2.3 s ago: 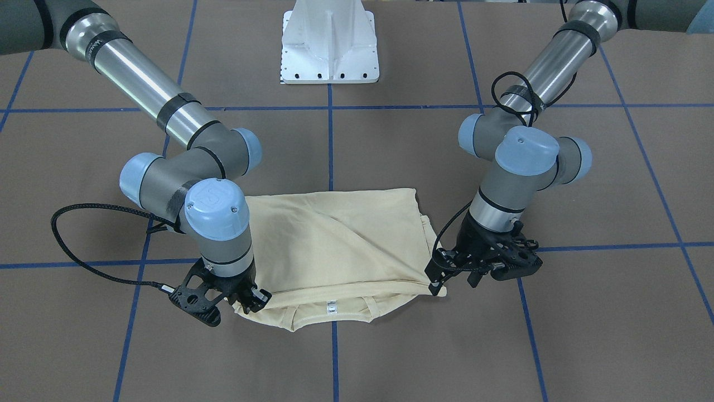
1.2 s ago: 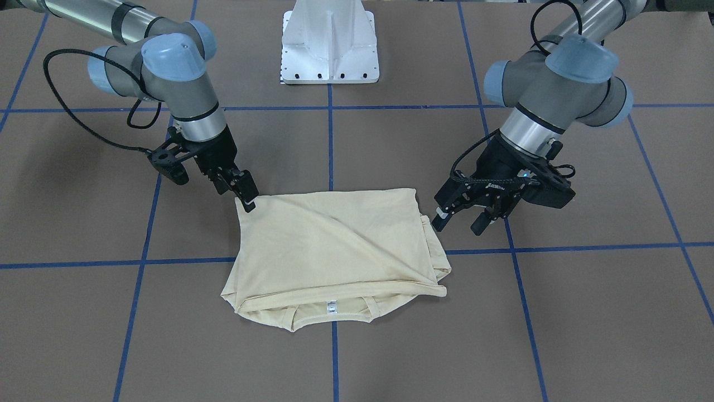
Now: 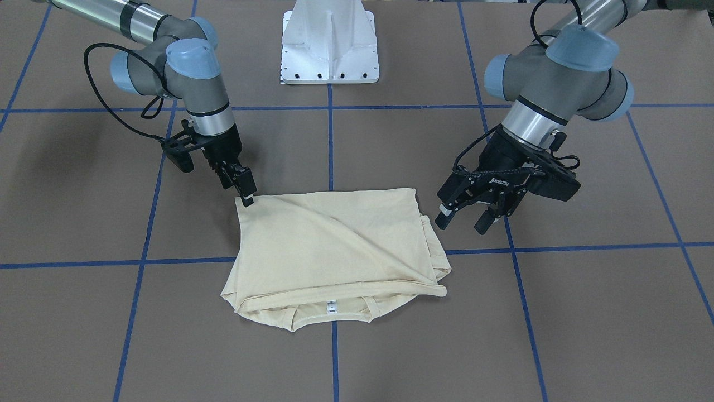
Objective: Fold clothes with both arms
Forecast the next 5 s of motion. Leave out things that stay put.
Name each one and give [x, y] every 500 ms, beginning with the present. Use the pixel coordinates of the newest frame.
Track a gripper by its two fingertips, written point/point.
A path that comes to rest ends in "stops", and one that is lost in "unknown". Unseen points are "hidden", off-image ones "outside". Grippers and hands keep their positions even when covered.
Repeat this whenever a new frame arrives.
cream T-shirt: [334, 256] [334, 256] [330, 247] [319, 223] [308, 199] [303, 188] [301, 184] stops
robot's left gripper: [477, 232]/[441, 227] [477, 232]/[440, 226] [476, 231]/[439, 226] [470, 222]/[433, 213] [456, 199]/[419, 186] [444, 186]/[411, 177] [429, 172]/[397, 169] [416, 169]/[384, 168] [410, 163]/[382, 164] [408, 166]/[383, 168] [405, 170]/[382, 172]
robot's right gripper: [248, 206]/[230, 189] [248, 208]/[230, 193] [242, 202]/[241, 201] [237, 174]/[237, 173] [258, 96]/[258, 95] [263, 81]/[249, 75] [258, 98]/[236, 88] [254, 132]/[233, 120] [224, 165]/[199, 149] [212, 177]/[186, 161] [211, 181]/[185, 164]

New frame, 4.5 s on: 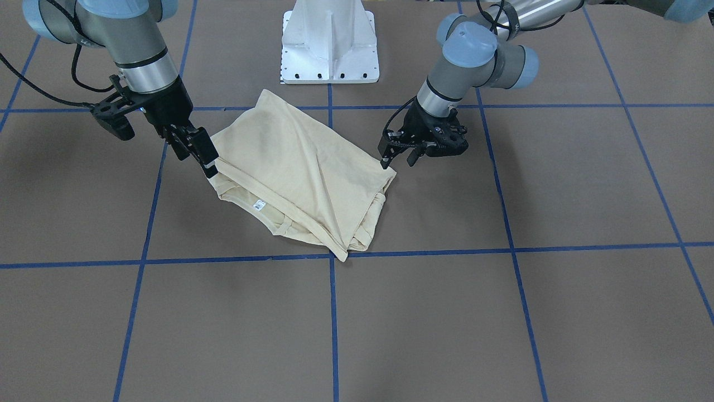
cream T-shirt: [299, 179] [299, 179] [299, 179] [299, 179] [299, 179] [299, 179] [309, 188] [328, 205] [346, 222] stops
robot's left gripper: [407, 166]/[383, 168] [405, 170]/[382, 172] [404, 171]/[383, 173] [400, 173]/[380, 175] [398, 175]/[382, 177] [390, 176]/[389, 176] [400, 186]/[399, 186] [422, 243]/[421, 243] [419, 293]/[408, 293] [431, 286]/[407, 285] [438, 278]/[414, 276]
robot's right gripper: [212, 177]/[186, 161] [211, 181]/[185, 164] [210, 183]/[184, 166] [210, 184]/[184, 167] [210, 185]/[184, 168] [210, 185]/[185, 168] [210, 185]/[185, 168] [211, 185]/[185, 168] [226, 178]/[199, 162] [275, 151]/[251, 136] [301, 140]/[284, 125]

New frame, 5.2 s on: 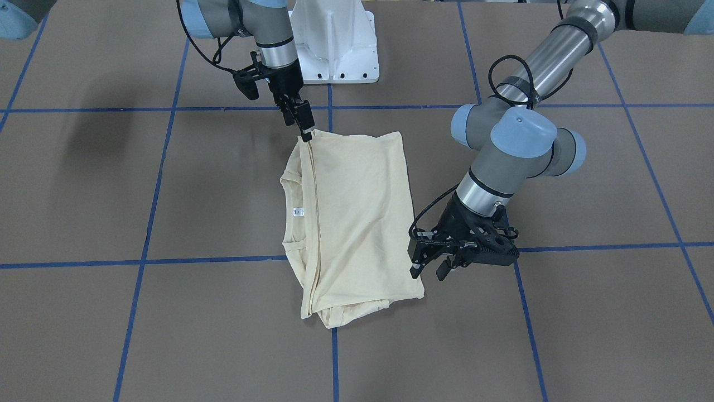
robot's left gripper: [438, 278]/[414, 275] [438, 278]/[414, 275] [438, 277]/[413, 275] [442, 274]/[417, 271] [442, 269]/[418, 267] [446, 227]/[424, 226] [410, 168]/[389, 169] [398, 141]/[379, 144] [398, 134]/[380, 138] [399, 130]/[384, 136] [398, 126]/[383, 132]
robot's right gripper: [307, 142]/[291, 127] [310, 146]/[295, 131] [310, 148]/[295, 134] [306, 146]/[301, 141] [305, 142]/[304, 141] [303, 134]/[303, 133] [303, 125]/[302, 124] stops

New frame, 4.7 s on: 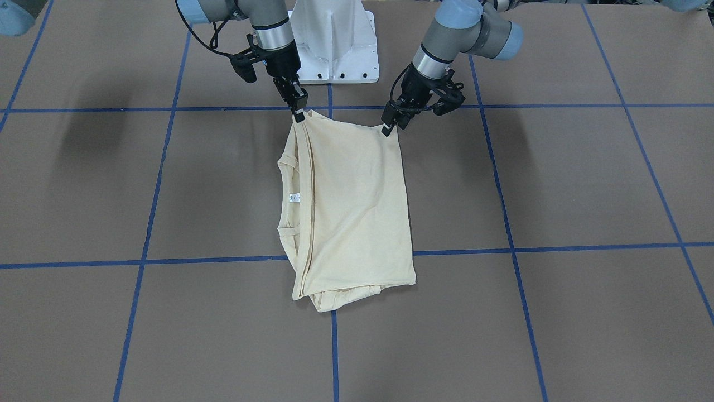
cream T-shirt: [346, 213] [346, 213] [346, 212] [344, 202] [340, 182] [341, 187] [343, 204] stops
robot's left gripper: [400, 129]/[384, 135] [397, 126]/[383, 131] [390, 127]/[387, 129] [380, 105]/[380, 105] [377, 74]/[376, 74] [400, 134]/[400, 134] [403, 188]/[403, 188] [418, 239]/[416, 239] [450, 263]/[425, 269] [500, 270]/[464, 269] [671, 290]/[618, 279]
robot's right gripper: [300, 122]/[300, 121] [300, 122]/[300, 122] [300, 122]/[299, 122] [299, 111]/[298, 110] [288, 89]/[287, 88] [281, 149]/[280, 148] [288, 202]/[287, 201] [297, 272]/[292, 266] [290, 317]/[264, 293] [211, 336]/[176, 310] [5, 357]/outside

